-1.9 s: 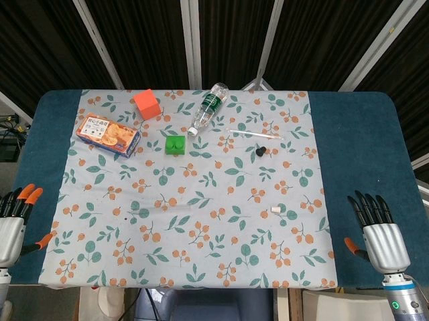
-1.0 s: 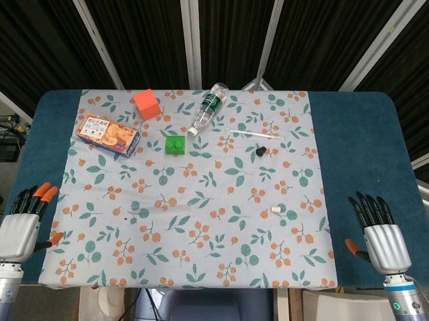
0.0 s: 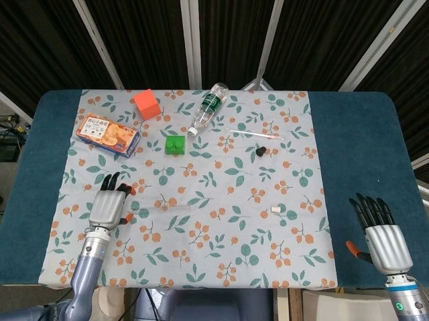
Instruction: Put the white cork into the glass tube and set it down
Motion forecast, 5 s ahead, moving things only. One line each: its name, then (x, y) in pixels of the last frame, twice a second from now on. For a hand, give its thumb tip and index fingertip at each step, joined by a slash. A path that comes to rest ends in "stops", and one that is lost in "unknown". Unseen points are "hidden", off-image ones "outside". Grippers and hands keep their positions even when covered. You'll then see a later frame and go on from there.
clear glass test tube: (159, 210) (159, 210) (159, 210) (159, 210) (161, 208) (165, 203) (162, 197) (153, 187) (147, 179) stops
left robot hand: (132, 215)/(134, 193) (144, 215)/(146, 196) (152, 215)/(154, 200) (155, 214)/(157, 203) (156, 213)/(157, 204) (159, 209)/(160, 200) (157, 202)/(159, 193) (147, 192)/(150, 182) (141, 184)/(143, 174) (141, 182)/(144, 172) (144, 183)/(147, 174)
right robot hand: (347, 242)/(350, 199) (346, 243)/(348, 200) (346, 243)/(347, 200) (345, 243)/(347, 200) (345, 243)/(347, 200) (346, 243)/(348, 200) (342, 241)/(343, 198) (321, 235)/(319, 197) (298, 232)/(294, 205) (283, 224)/(281, 205) (278, 217)/(277, 202)

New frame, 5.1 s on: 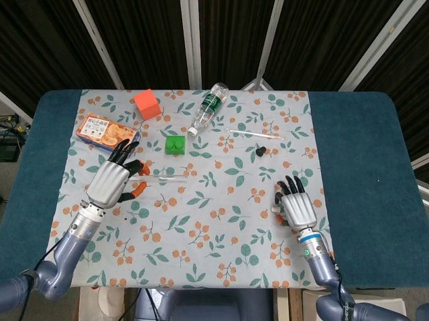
clear glass test tube: (150, 179) (151, 179) (153, 179) (166, 178) (182, 173) (186, 171) (191, 173) (191, 171) (197, 172) (202, 174) (203, 174)
white cork: (276, 210) (276, 210) (274, 208) (275, 193) (278, 170) (267, 162) (253, 160) (248, 161) (242, 161) (238, 162) (237, 164)
left robot hand: (145, 183)/(147, 174) (145, 183)/(148, 174) (146, 184)/(149, 175) (160, 183)/(163, 173) (180, 178)/(181, 168) (184, 176)/(185, 167) (187, 179)/(190, 169) (189, 177)/(190, 167) (195, 178)/(196, 169) (199, 181)/(200, 171) (200, 181)/(201, 172)
right robot hand: (278, 216)/(277, 203) (276, 214)/(276, 204) (276, 212)/(276, 203) (277, 197)/(276, 189) (281, 175)/(280, 165) (271, 166)/(267, 156) (257, 165)/(253, 156) (253, 165)/(248, 156) (246, 166)/(242, 156) (243, 167)/(239, 157) (242, 168)/(238, 159)

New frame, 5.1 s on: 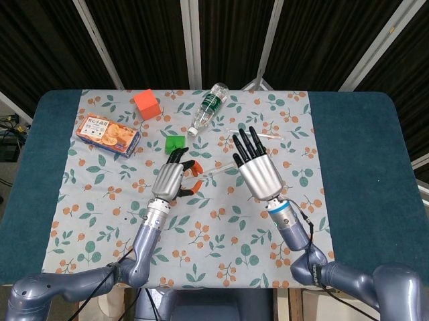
clear glass test tube: (203, 175) (205, 175) (207, 178) (208, 177) (206, 175) (203, 175) (198, 183) (190, 192) (183, 195) stops
white cork: (237, 164) (237, 166) (239, 170) (239, 167) (238, 165) (235, 167) (229, 178) (221, 190) (214, 196) (213, 192) (213, 192)
left robot hand: (200, 181)/(201, 172) (202, 182)/(202, 173) (204, 184)/(205, 175) (205, 184)/(205, 174) (202, 182)/(203, 172) (198, 182)/(199, 173) (191, 189)/(192, 180) (183, 197)/(186, 187) (176, 200)/(180, 191) (172, 206)/(180, 171) (137, 198)/(138, 157)
right robot hand: (242, 169)/(238, 159) (241, 171)/(236, 161) (243, 175)/(238, 163) (244, 172)/(233, 150) (250, 171)/(232, 140) (258, 170)/(241, 138) (267, 167)/(251, 133) (272, 165)/(256, 131) (275, 164)/(259, 130) (278, 168)/(262, 134) (309, 195)/(308, 154)

